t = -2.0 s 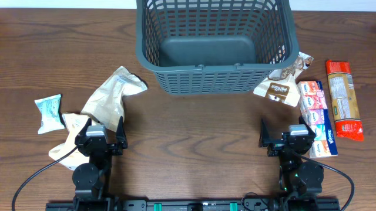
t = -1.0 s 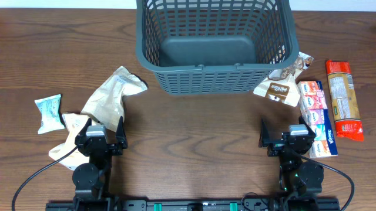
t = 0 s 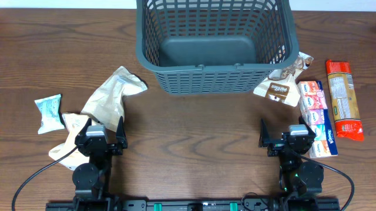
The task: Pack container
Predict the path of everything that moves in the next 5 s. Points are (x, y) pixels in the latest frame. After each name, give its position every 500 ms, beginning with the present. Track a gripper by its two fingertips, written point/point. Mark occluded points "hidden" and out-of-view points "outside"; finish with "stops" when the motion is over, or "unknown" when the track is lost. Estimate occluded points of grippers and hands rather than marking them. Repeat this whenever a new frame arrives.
robot's right gripper: (263, 121)/(295, 118) (264, 120)/(294, 119) (279, 124)/(311, 129) (289, 125)/(327, 124) (319, 107)/(353, 114) (321, 100)/(353, 95) (311, 108)/(338, 103) (310, 107)/(338, 106) (298, 119)/(325, 121) (299, 118)/(319, 120) (305, 118)/(311, 118)

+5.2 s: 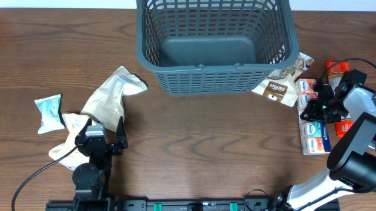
Kleenex tissue multipack: (313, 117) (321, 101) (341, 69) (304, 28) (278, 20) (258, 12) (240, 13) (221, 25) (219, 35) (214, 38) (211, 45)
grey plastic basket: (217, 43) (217, 43) (217, 43) (214, 41) (207, 38) (203, 36) (203, 36) (203, 37) (203, 39) (204, 40) (207, 40)
robot's right gripper: (304, 117)/(311, 118) (308, 110)/(315, 112) (329, 66)/(338, 66) (290, 19)/(300, 15) (249, 19)/(258, 13) outside (228, 7)/outside (219, 32)/(224, 24) (218, 45)/(222, 37) (214, 46)/(227, 24) (216, 35)/(230, 13)

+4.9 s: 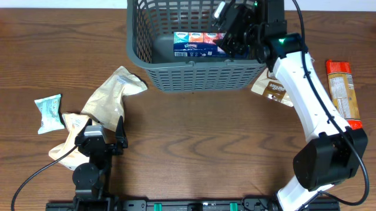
red-ended spaghetti packet: (344, 100) hidden (344, 100) (344, 100) (344, 100) (344, 100) (344, 100) (344, 99) (341, 98) (338, 95) (339, 93)
robot's right gripper: (215, 39)/(229, 16) (233, 8)/outside (322, 13)/(363, 2) (365, 63)/outside (353, 87)/outside (339, 96)/(367, 99) (342, 93)/(370, 93) (328, 100)/(353, 100) (330, 98)/(348, 98) (335, 95)/(340, 95) (334, 94)/(339, 94)

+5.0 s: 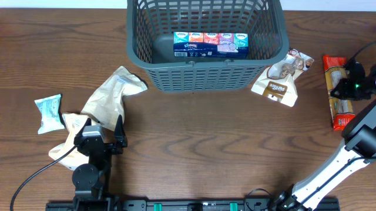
red-ended spaghetti packet: (339, 93) (340, 84) (340, 57) (341, 21) (297, 13) (236, 16) (220, 26) (220, 38) (219, 51) (215, 57) (210, 62)
robot's right gripper: (334, 94)/(339, 94) (331, 89)/(335, 89) (346, 59)/(351, 59) (341, 11)/(348, 8) outside (217, 17)/(220, 11) (220, 26)/(222, 20) (221, 47)/(223, 43) (219, 59)/(220, 55) (213, 55)/(223, 30) (227, 20)/outside

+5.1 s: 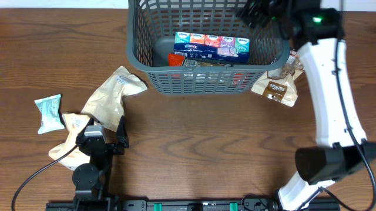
beige and brown snack pouch: (281, 79) (281, 79) (281, 79) (281, 79) (281, 79) (281, 79) (281, 79) (282, 80) (282, 80) (280, 74) (273, 52)
robot's right gripper: (237, 3)/outside outside (330, 8)/(361, 21) (301, 36)/(324, 54) (291, 51)/(313, 68) (284, 64)/(306, 79) (281, 71)/(301, 85) (279, 76)/(297, 88) (284, 80)/(289, 83) (285, 75)/(289, 77) (335, 3)/(342, 5)

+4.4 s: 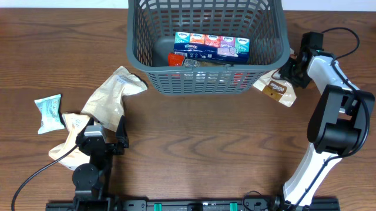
beige and brown snack pouch: (281, 79) (275, 56) (268, 34) (252, 18) (220, 34) (212, 43) (208, 49) (204, 56) stops
robot's left gripper: (94, 118)/(120, 118) (94, 118)/(120, 118) (94, 118)/(120, 118) (94, 118)/(120, 118) (94, 118)/(120, 118) (94, 118)/(120, 118) (94, 118)/(120, 118) (94, 118)/(120, 118) (94, 119)/(120, 118) (79, 109)/(109, 105) (93, 106)/(120, 107)
robot's right gripper: (284, 77)/(288, 80) (321, 18)/(326, 20) outside (252, 6)/outside (226, 39)/(228, 33) (217, 52)/(218, 46) (216, 54)/(219, 43) (216, 43)/(222, 26) outside (326, 27)/(358, 28) (310, 55)/(336, 61)

